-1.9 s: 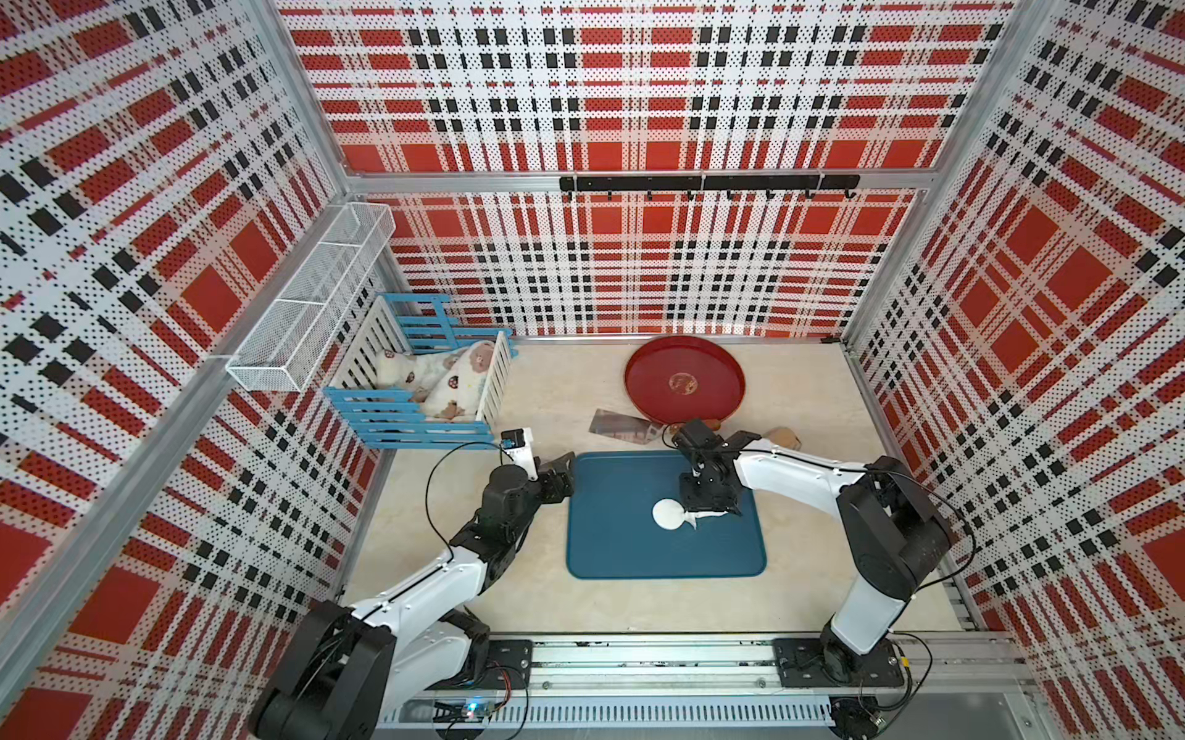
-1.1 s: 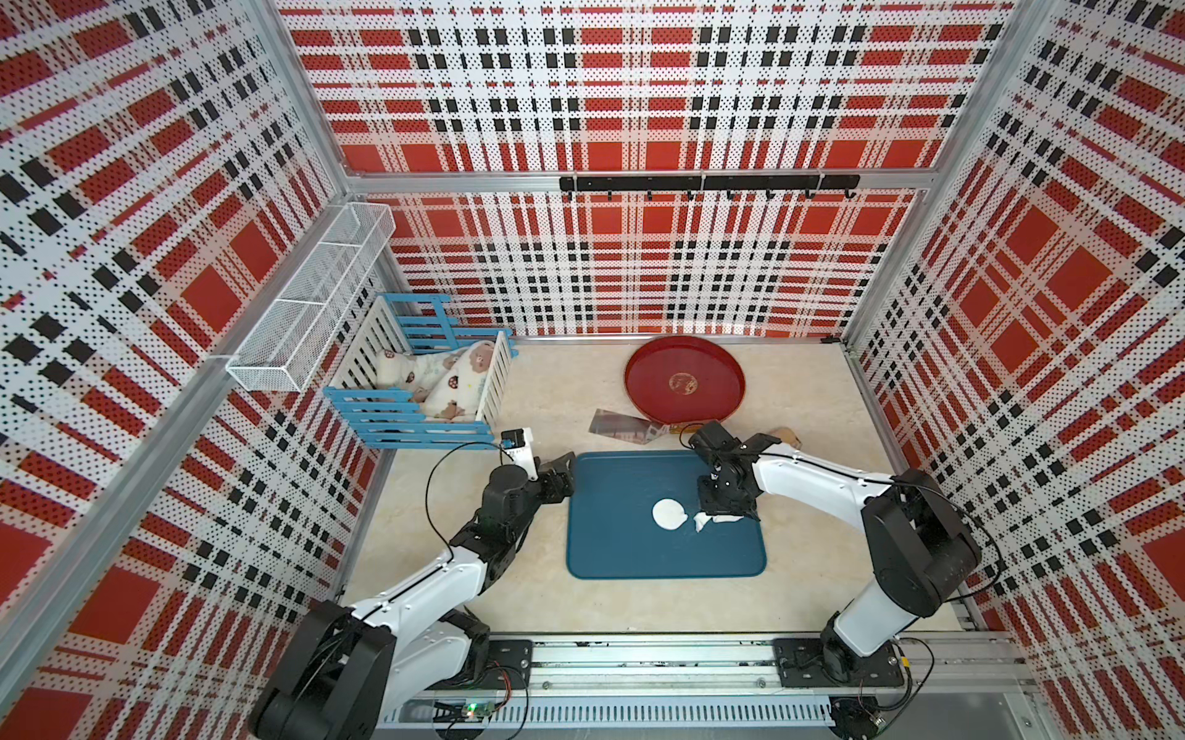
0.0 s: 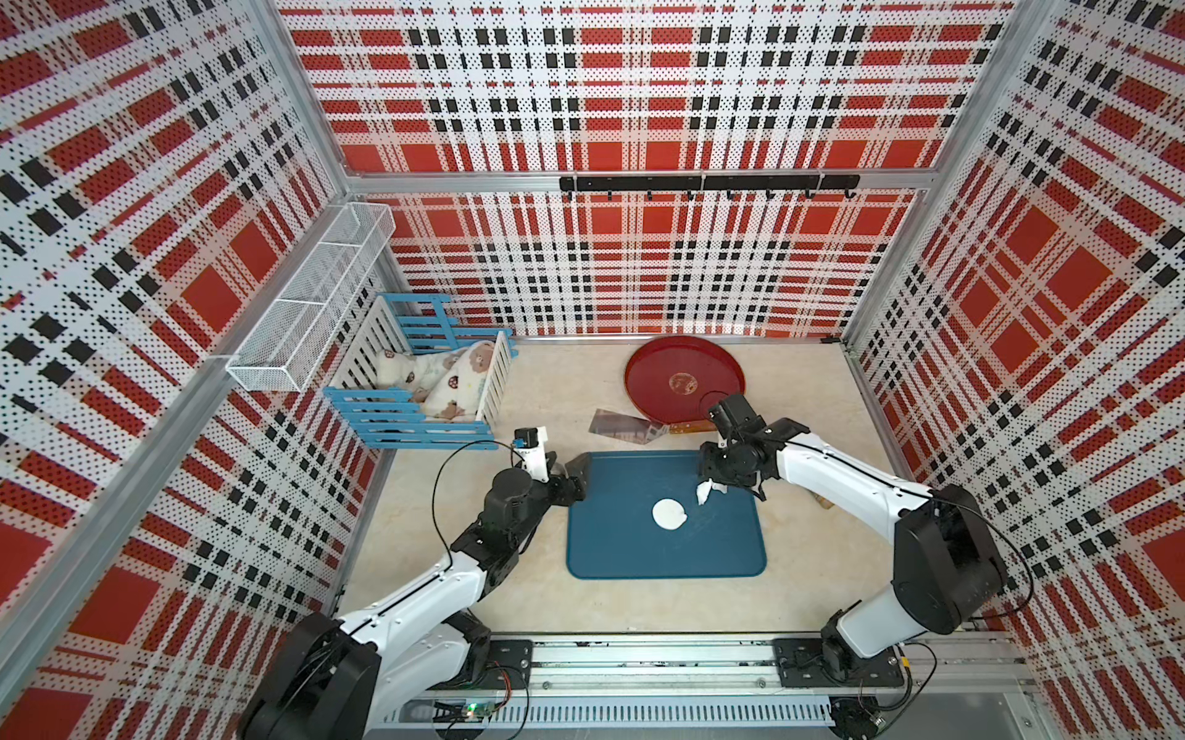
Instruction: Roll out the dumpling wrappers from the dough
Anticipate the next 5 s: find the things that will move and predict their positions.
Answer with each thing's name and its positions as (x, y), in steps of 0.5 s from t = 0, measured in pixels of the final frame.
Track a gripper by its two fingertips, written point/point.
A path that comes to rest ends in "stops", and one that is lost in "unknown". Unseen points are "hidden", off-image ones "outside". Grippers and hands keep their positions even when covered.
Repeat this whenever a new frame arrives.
robot's left gripper: (557, 454)/(591, 456) (612, 449)/(652, 463) (648, 450)/(688, 475) (677, 451)/(716, 479) (685, 455)/(724, 480) (685, 453)/(725, 476) (688, 452)/(728, 475) (687, 450)/(728, 470) (682, 451)/(723, 469) (699, 456)/(739, 478) (703, 454)/(743, 477)
robot's right gripper: (698, 469)/(722, 474) (696, 465)/(731, 481) (695, 455)/(725, 479) (698, 446)/(723, 476) (698, 442)/(720, 473) (699, 444)/(721, 475) (701, 443)/(723, 475) (706, 441)/(727, 473) (713, 448)/(735, 480) stops

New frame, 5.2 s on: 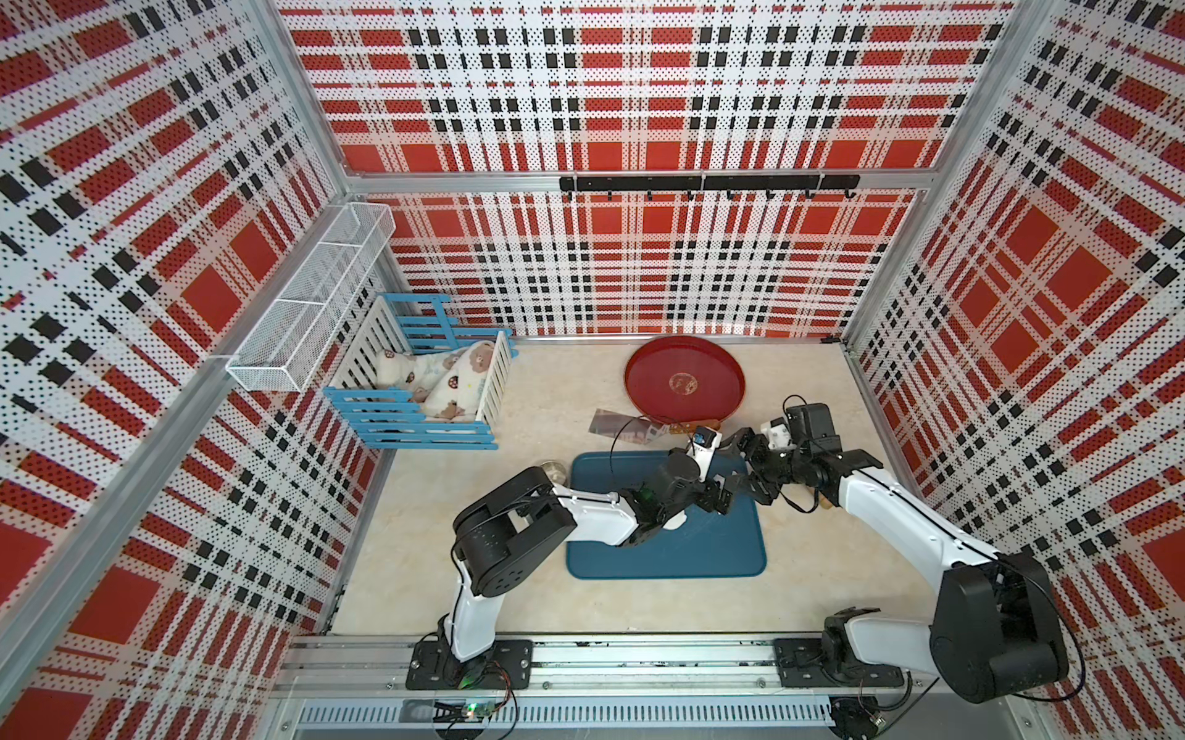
robot's left gripper: (703, 456)/(742, 478) (691, 452)/(731, 469) (686, 453)/(726, 469) (698, 453)/(739, 473) (700, 453)/(740, 472) (693, 450)/(733, 466) (680, 457)/(719, 470) (629, 418)/(670, 423) (581, 434)/(624, 437) stops
robot's right gripper: (712, 450)/(733, 482) (715, 448)/(736, 480) (717, 445)/(738, 477) (716, 446)/(737, 478) (716, 442)/(737, 474) (715, 433)/(736, 464) (717, 429)/(737, 457) (726, 422)/(754, 438) (703, 420)/(725, 433) (691, 416)/(708, 428) (692, 415)/(701, 422)

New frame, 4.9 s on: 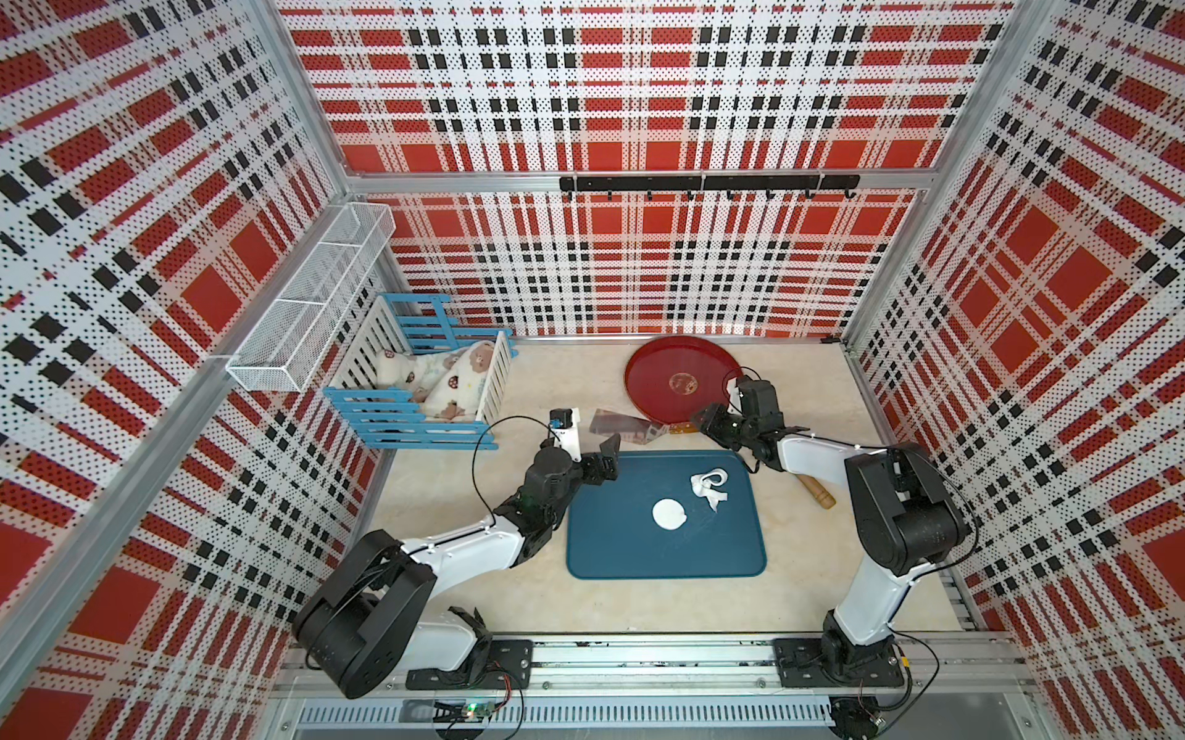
metal spatula with wooden handle: (648, 427) (644, 425) (661, 420) (700, 427) (728, 492) (744, 511) (744, 515) (742, 513) (739, 508) stops
robot's left gripper: (576, 434)/(618, 437) (576, 434)/(619, 438) (574, 436)/(616, 439) (570, 433)/(613, 436) (569, 448)/(611, 445) (561, 492)/(603, 483) (558, 505)/(600, 496) (562, 511)/(603, 502) stops
robot's right gripper: (691, 416)/(703, 424) (692, 414)/(698, 418) (701, 396)/(706, 399) (752, 403)/(758, 406) (782, 457)/(790, 460) (800, 474)/(808, 477) (797, 482)/(806, 485) (793, 481)/(801, 485) (789, 478)/(797, 482) (790, 473)/(798, 477) (800, 477)/(808, 481)

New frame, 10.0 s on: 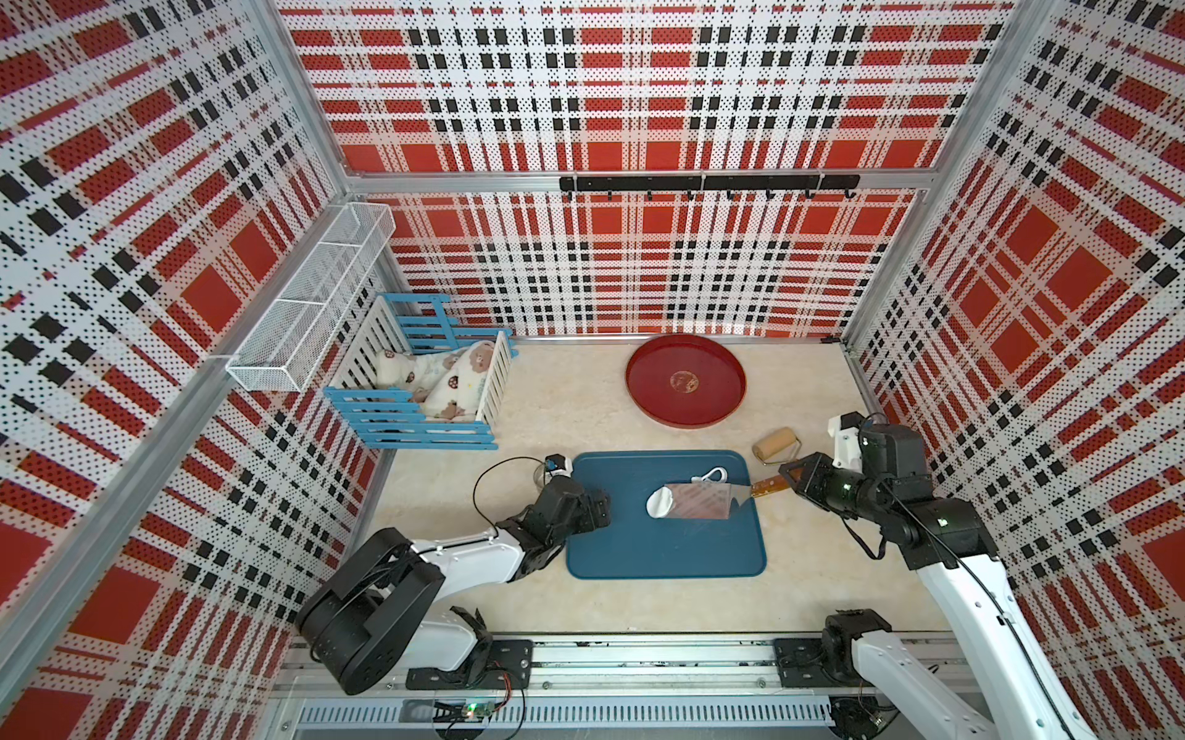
round white dough wrapper: (659, 501) (658, 457) (671, 393) (664, 364) (664, 376) (674, 388) (692, 393) (708, 376) (692, 374) (674, 376) (684, 378)
metal spatula with wooden handle: (722, 496) (717, 453) (724, 392) (715, 361) (708, 369) (721, 382) (739, 385) (744, 363) (722, 355) (701, 353) (706, 355)
robot's left gripper: (568, 507)/(608, 498) (566, 487)/(607, 478) (556, 445)/(597, 439) stops
robot's right gripper: (782, 469)/(789, 473) (783, 436)/(789, 440) (785, 368)/(791, 373) (767, 332)/(772, 337) (756, 343)/(761, 348) (769, 353)/(774, 358) (782, 352)/(789, 356) (790, 322)/(798, 324) (737, 311)/(745, 310) (719, 308)/(727, 305) (720, 314)/(728, 311)

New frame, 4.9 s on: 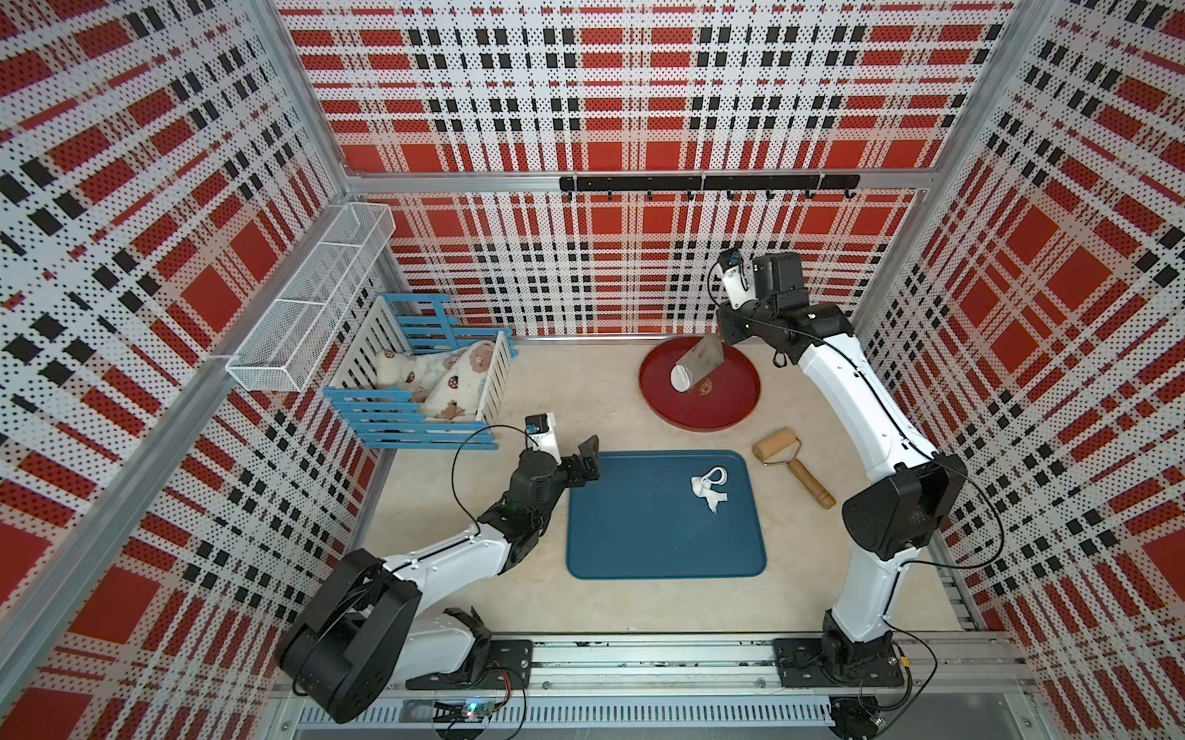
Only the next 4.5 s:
round white dough wrapper: (681, 377) (696, 383) (711, 387) stops
metal spatula with wooden handle: (704, 353) (715, 360) (726, 364) (718, 361) (700, 368) (674, 365) (647, 362) (622, 367) (598, 384) (582, 395)
robot's left gripper: (554, 442)/(596, 439) (554, 442)/(596, 439) (554, 443)/(596, 439) (554, 442)/(596, 439) (555, 442)/(597, 439) (555, 443)/(597, 439) (543, 442)/(586, 437) (526, 456)/(568, 447) (519, 466)/(560, 456) (513, 464)/(555, 452)
robot's right gripper: (720, 312)/(728, 309) (724, 318)/(732, 315) (725, 326)/(732, 322) (716, 334)/(722, 329) (704, 341)/(709, 336) (709, 327)/(714, 321) (718, 301)/(727, 299) (636, 343)/(642, 345) (619, 342)/(629, 347) (677, 359)/(701, 375)

